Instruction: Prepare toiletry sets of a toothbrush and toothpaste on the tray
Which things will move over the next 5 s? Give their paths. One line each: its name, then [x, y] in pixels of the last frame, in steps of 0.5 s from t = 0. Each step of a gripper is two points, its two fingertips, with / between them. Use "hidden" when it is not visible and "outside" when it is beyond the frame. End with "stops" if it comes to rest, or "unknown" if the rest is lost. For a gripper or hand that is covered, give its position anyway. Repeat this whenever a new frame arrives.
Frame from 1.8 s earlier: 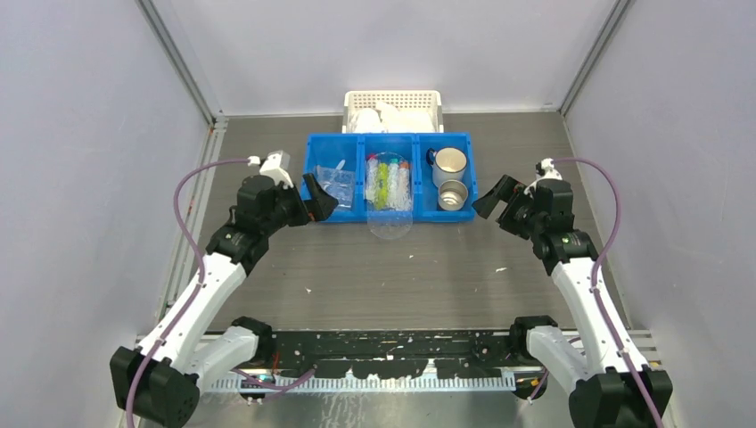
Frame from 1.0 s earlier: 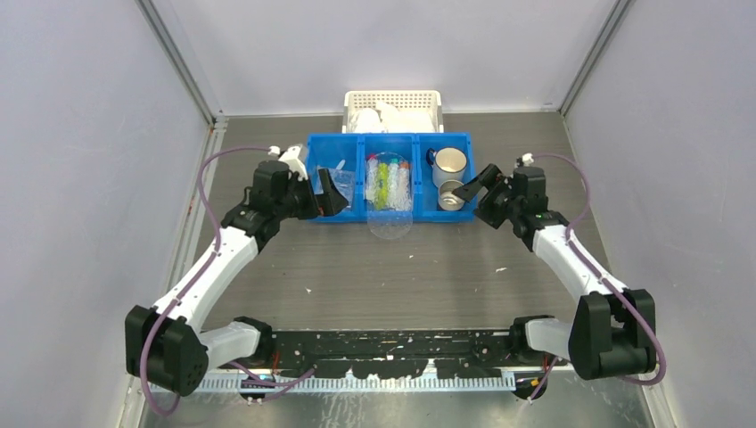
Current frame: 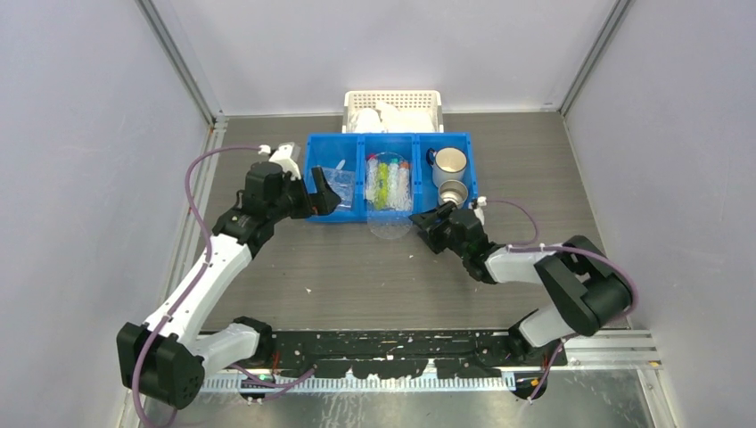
clear textured oval tray: [390, 195] [386, 192] [391, 201] [398, 237] [386, 281] [367, 294] [359, 295] [358, 295] [358, 294] [357, 294] [353, 291]
robot's left gripper: [307, 201]/[338, 198] [308, 205]/[338, 202] [307, 206]/[338, 203] [307, 207]/[338, 204] [315, 212]/[342, 209] [327, 252]/[339, 249] [328, 262]/[340, 258] [330, 264]/[341, 261] [327, 265]/[334, 262] [321, 276]/[322, 276] [320, 288]/[321, 288]
robot's right gripper: [411, 216]/[418, 231] [395, 216]/[398, 223] [397, 218]/[397, 219] [415, 243]/[416, 243] [414, 296]/[414, 296] [395, 297]/[395, 298] [389, 297]/[392, 298] [388, 284]/[408, 291] [422, 289]/[440, 289] [395, 321]/[404, 318] [367, 319]/[372, 317]

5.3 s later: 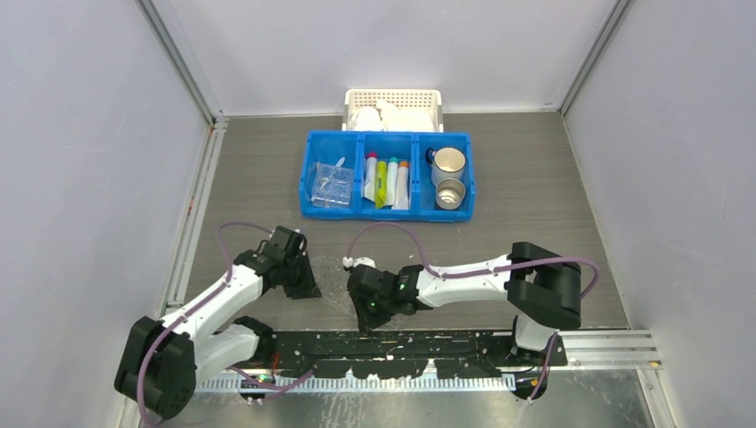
clear textured oval tray: [347, 287] [352, 283] [358, 279] [372, 270] [379, 265] stops
robot's left gripper: [318, 294]/[320, 293] [321, 292]/[322, 291] [330, 285]/[331, 284] [346, 279]/[348, 279] [360, 278]/[361, 278] [357, 277]/[360, 276] [333, 228]/[343, 227] [323, 190]/[333, 190] [323, 188]/[333, 189] [329, 189]/[339, 190] [330, 189]/[333, 189]
robot's right gripper: [361, 329]/[365, 327] [362, 331]/[366, 329] [368, 322]/[370, 321] [394, 298]/[395, 298] [402, 289]/[404, 289] [406, 284]/[408, 284] [412, 278]/[423, 277] [415, 281]/[426, 280] [418, 286]/[429, 284] stops

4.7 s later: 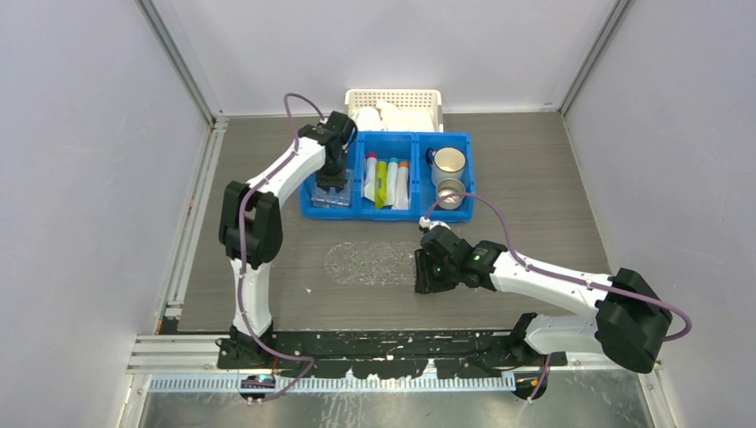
clear square toothbrush holder: [332, 187] [324, 174] [329, 190] [360, 226] [379, 250] stops
robot's left gripper: [330, 190]/[336, 191] [326, 186]/[329, 186] [322, 187]/[326, 187] [358, 239]/[363, 239] [384, 258]/[388, 258] [380, 261]/[385, 261] [380, 261]/[390, 260] [374, 240]/[392, 240] [324, 175]/[343, 171] [325, 174]/[342, 171] [327, 189]/[343, 186]
robot's right gripper: [417, 289]/[428, 287] [416, 291]/[427, 289] [421, 283]/[432, 280] [439, 259]/[452, 257] [445, 261]/[458, 259] [445, 261]/[458, 260] [444, 262]/[458, 261] [440, 261]/[456, 259] [447, 197]/[460, 197] [442, 180]/[454, 181] [435, 187]/[444, 188]

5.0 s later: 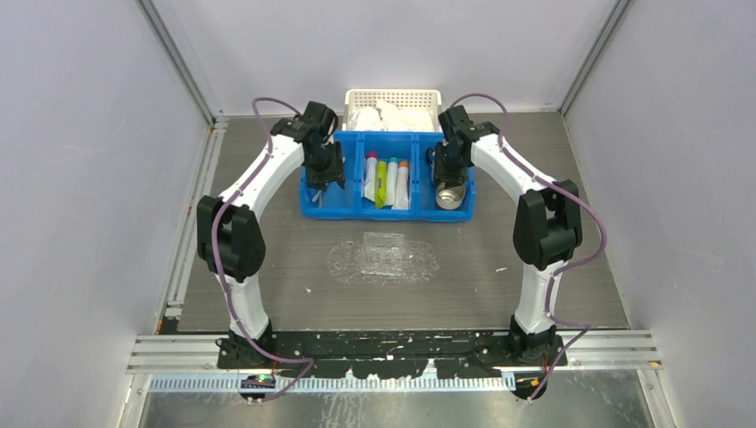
small steel cup: [450, 194] [449, 195] [453, 191] [440, 223] [429, 241] [426, 245] stops
robot's left gripper: [327, 189]/[343, 186] [326, 194]/[341, 191] [325, 194]/[341, 191] [324, 198]/[339, 195] [323, 197]/[338, 194] [323, 197]/[339, 193] [323, 199]/[338, 195] [326, 178]/[341, 175] [406, 143]/[421, 142] [433, 165]/[446, 164] [316, 187]/[352, 184]
robot's right gripper: [435, 187]/[444, 188] [432, 197]/[435, 197] [442, 185]/[445, 185] [423, 236]/[426, 235] [416, 248]/[418, 247] [412, 249]/[415, 248] [408, 251]/[418, 248] [412, 234]/[425, 230] [457, 201]/[475, 201] [471, 210]/[488, 211] [448, 180]/[460, 180]

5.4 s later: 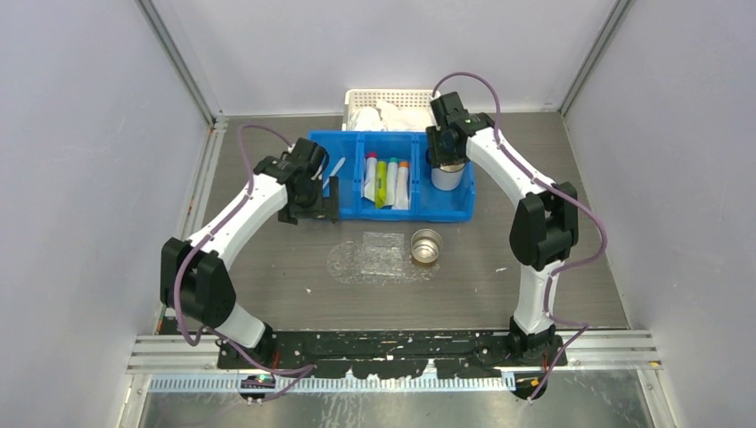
white mug with dark handle: [446, 170] [447, 172] [450, 152] [406, 170] [362, 209] [347, 234] [341, 245] stops
robot's left gripper: [298, 222]/[334, 220] [298, 220]/[333, 218] [296, 218]/[331, 215] [281, 239]/[318, 231] [246, 264]/[281, 245] [234, 278]/[268, 254] [227, 280]/[261, 255] [227, 280]/[261, 255] [227, 280]/[261, 255] [227, 280]/[261, 255] [234, 256]/[271, 237]
robot's right gripper: [438, 166]/[454, 163] [435, 168]/[439, 167] [437, 155]/[438, 155] [384, 161]/[386, 160] [344, 215]/[345, 214] [327, 233]/[329, 232] [326, 251]/[328, 250] [325, 253]/[327, 252] [326, 256]/[328, 254] [320, 262]/[335, 249] [312, 234]/[335, 217]

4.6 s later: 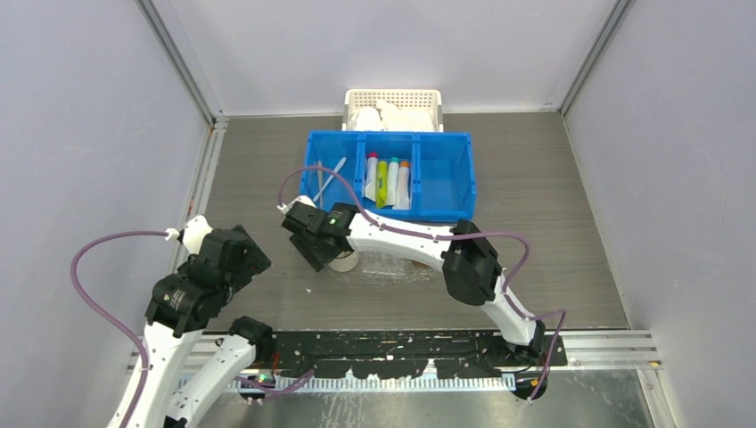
yellow-green toothpaste tube: [382, 184] hidden [382, 184] [381, 184] [381, 185] [396, 191] [396, 201] stops
robot's left gripper: [226, 280]/[261, 255] [247, 241]/[285, 225] [290, 192]/[326, 188] [293, 192]/[327, 188] [293, 196]/[327, 193] stops
robot's right gripper: [319, 263]/[336, 248] [328, 205]/[348, 195] [377, 192]/[392, 191] [380, 208]/[392, 208] [380, 208]/[385, 208] [393, 189]/[396, 189] [397, 190]/[408, 189] [419, 210]/[431, 211] [411, 206]/[421, 208] [408, 209]/[417, 210] [406, 210]/[408, 210]

